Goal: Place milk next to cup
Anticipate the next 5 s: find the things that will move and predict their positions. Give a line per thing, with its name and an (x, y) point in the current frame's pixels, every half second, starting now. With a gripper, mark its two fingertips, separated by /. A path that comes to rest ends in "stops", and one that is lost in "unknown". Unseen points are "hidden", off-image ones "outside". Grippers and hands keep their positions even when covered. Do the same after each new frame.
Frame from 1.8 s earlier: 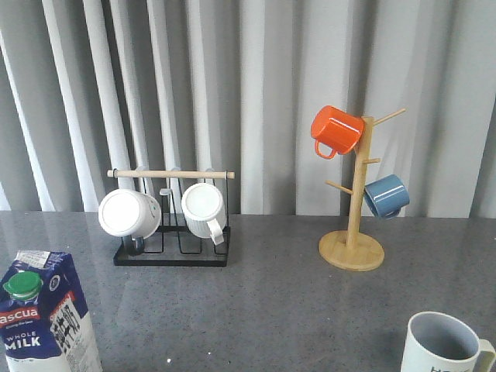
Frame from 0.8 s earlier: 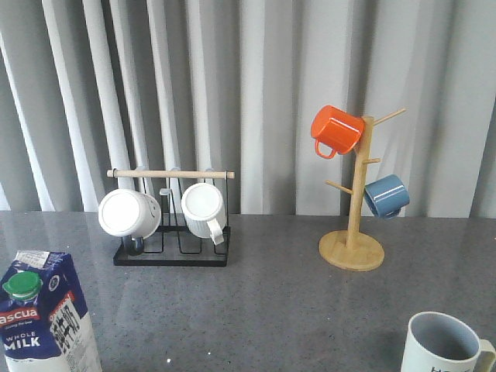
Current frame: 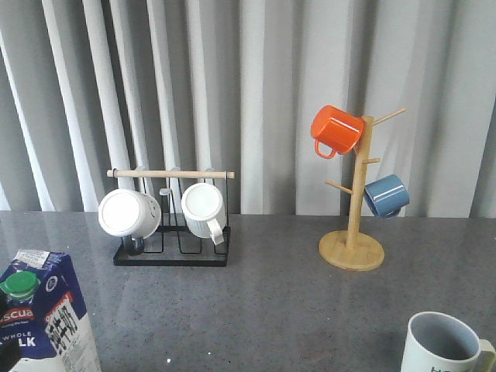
white HOME mug: (444, 350) (444, 350) (444, 350) (444, 350) (444, 350) (444, 350) (444, 350) (444, 350) (448, 349) (394, 326) (323, 321)
robot's right gripper: outside outside outside outside outside outside outside outside (483, 370)/outside (437, 330)/(439, 330) (329, 328)/(331, 328)

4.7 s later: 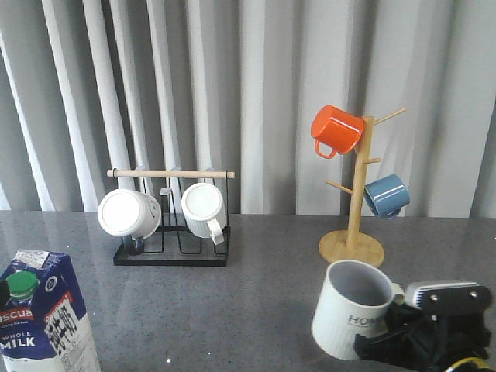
white HOME mug: (355, 311) (301, 328) (275, 335) (271, 335) stops
robot's left gripper: outside outside outside outside outside outside outside outside outside outside/(32, 263) (14, 292)/(68, 295)
robot's right gripper: (384, 309)/(385, 309) (314, 341)/(316, 341) (304, 350)/(313, 348) (304, 346)/(325, 341) (376, 340)/(399, 331) outside outside stops

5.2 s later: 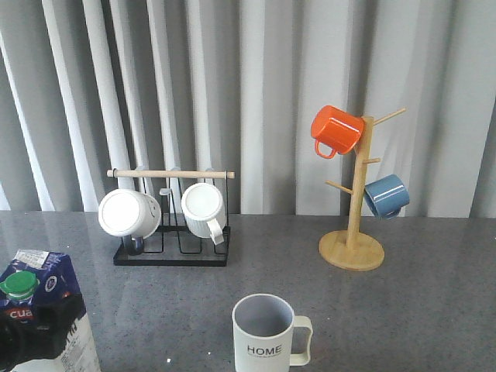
blue and white milk carton: (46, 318) (49, 315) (52, 312) (96, 305) (149, 297) (181, 298) (183, 309) (185, 312) (188, 312) stops
robot's left gripper: (17, 306)/(70, 307) (37, 305)/(64, 306) (38, 303)/(65, 302) (42, 248)/(72, 243) (140, 257)/(171, 252) (181, 289)/(211, 286) (174, 295)/(203, 291) (178, 300)/(207, 297) (175, 297)/(204, 294) (180, 301)/(209, 298) (170, 307)/(224, 304)

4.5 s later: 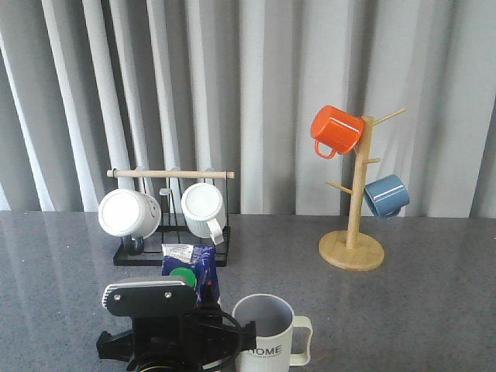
robot's left gripper: (180, 301)/(209, 298) (170, 307)/(224, 304) (154, 269)/(212, 263) (101, 168)/(106, 167) (121, 125)/(121, 125) (221, 298)/(221, 298) outside outside outside stops

